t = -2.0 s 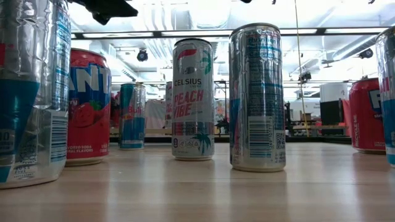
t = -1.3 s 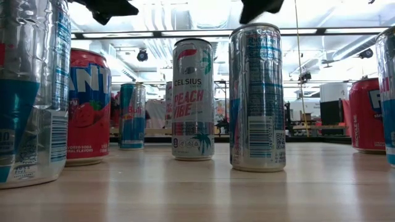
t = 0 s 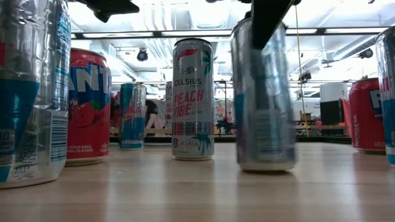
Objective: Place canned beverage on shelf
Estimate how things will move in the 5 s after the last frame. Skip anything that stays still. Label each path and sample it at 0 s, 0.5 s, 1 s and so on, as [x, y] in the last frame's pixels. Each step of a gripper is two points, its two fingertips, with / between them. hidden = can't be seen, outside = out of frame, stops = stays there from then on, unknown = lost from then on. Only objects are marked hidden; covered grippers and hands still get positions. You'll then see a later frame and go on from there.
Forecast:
silver and blue Red Bull can: [264, 96] [234, 13] [177, 18] [169, 60] [173, 96] [176, 102] stops
robot's left gripper: [138, 10]/[138, 10] [139, 9]/[139, 9] [132, 1]/[132, 1] [127, 6]/[127, 6] [122, 12]/[122, 12] [122, 20]/[122, 20] [122, 26]/[122, 26] [122, 25]/[122, 25] [122, 25]/[122, 25] [122, 26]/[122, 26] [125, 29]/[125, 29]
robot's right gripper: [267, 42]/[260, 67] outside outside [167, 45]/[172, 51] [173, 77]/[178, 80] [177, 81]/[183, 84] [177, 82]/[184, 84] [175, 87]/[183, 90] [170, 89]/[180, 91] [171, 74]/[181, 78] [186, 76]/[189, 76]

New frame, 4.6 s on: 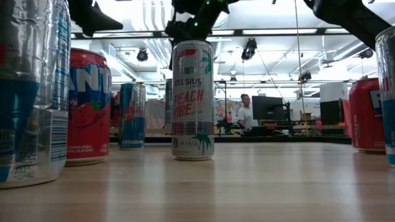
silver and blue Red Bull can: [175, 103] [174, 103] [172, 103] [170, 102] [170, 102] [169, 102] [169, 102] [170, 102] [171, 102] [169, 102] [160, 103]
robot's right gripper: [172, 70]/[181, 74] [187, 80]/[188, 80] [184, 82]/[184, 82] [185, 81]/[185, 81] [185, 75]/[186, 75] [169, 80]/[169, 80] [170, 72]/[170, 72] [178, 79]/[178, 79] [178, 78]/[178, 78] [186, 81]/[186, 81] [167, 86]/[167, 86]

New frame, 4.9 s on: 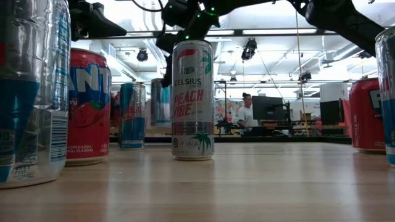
silver and blue Red Bull can: [160, 103] [159, 104] [157, 103] [155, 103] [155, 103] [156, 104] [157, 104] [156, 104] [153, 104] stops
robot's left gripper: [125, 33]/[125, 33] [125, 33]/[125, 33] [125, 33]/[125, 33] [125, 33]/[125, 33] [126, 32]/[126, 32] [126, 32]/[126, 32] [126, 32]/[126, 32] [126, 32]/[126, 32] [137, 71]/[137, 71] [142, 95]/[142, 95] [140, 90]/[140, 90]
robot's right gripper: [166, 85]/[166, 85] [173, 79]/[173, 79] [170, 84]/[170, 84] [165, 82]/[165, 82] [150, 78]/[150, 78] [154, 79]/[154, 79] [168, 78]/[168, 78] [165, 86]/[165, 86] [174, 82]/[175, 82] [165, 91]/[165, 91] [158, 88]/[158, 88]

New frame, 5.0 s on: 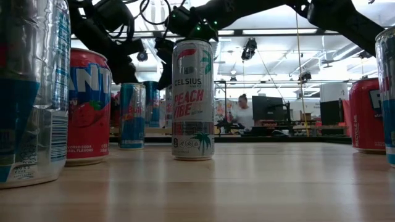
robot's left gripper: [140, 90]/[140, 90] [138, 76]/[138, 76] [140, 42]/[140, 42] [142, 45]/[142, 45] [136, 61]/[136, 61] [141, 87]/[141, 87] [147, 99]/[147, 99] [147, 100]/[147, 100] [147, 99]/[147, 99] [149, 97]/[149, 97] [151, 94]/[151, 94]
robot's right gripper: [158, 88]/[158, 88] [158, 86]/[158, 86] [145, 83]/[145, 83] [144, 83]/[144, 83] [161, 59]/[161, 59] [195, 41]/[195, 41] [206, 47]/[206, 48] [209, 55]/[209, 55] stops

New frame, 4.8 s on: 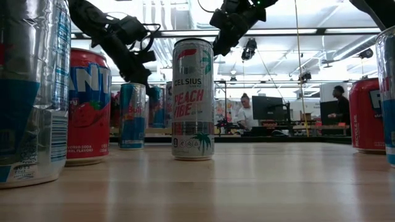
robot's left gripper: [150, 95]/[150, 95] [151, 94]/[151, 94] [148, 85]/[148, 85] [149, 52]/[149, 52] [149, 36]/[149, 36] [145, 22]/[145, 22] [142, 17]/[142, 17] [141, 20]/[141, 20] [143, 22]/[143, 22] stops
robot's right gripper: [209, 55]/[209, 55] [210, 58]/[210, 58] [209, 54]/[209, 54] [206, 40]/[206, 41] [225, 32]/[225, 32] [270, 52]/[270, 53] [326, 60]/[327, 60] [360, 73]/[360, 73] [350, 68]/[366, 71] [355, 81]/[383, 82] [364, 106]/[384, 100]

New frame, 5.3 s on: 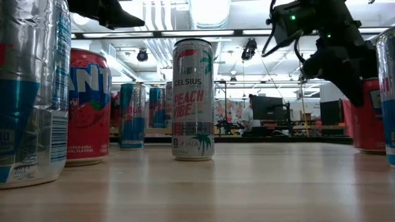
red Fanta can: [373, 115] [262, 56] [199, 45] [185, 54] [185, 54] [178, 49] [146, 26] [114, 3] [103, 1] [103, 1] [107, 1]
robot's left gripper: [143, 24]/[143, 24] [152, 28]/[152, 28] [156, 25]/[155, 23] [166, 42]/[167, 40] [177, 57]/[183, 59] [180, 59]/[186, 59] [163, 40]/[167, 39] outside outside outside outside
robot's right gripper: [361, 104]/[381, 99] [240, 28]/[256, 41] [192, 34]/[206, 44] [183, 42]/[196, 52] [185, 40]/[197, 49] [183, 39]/[197, 49] [183, 1]/[195, 17] outside outside outside outside

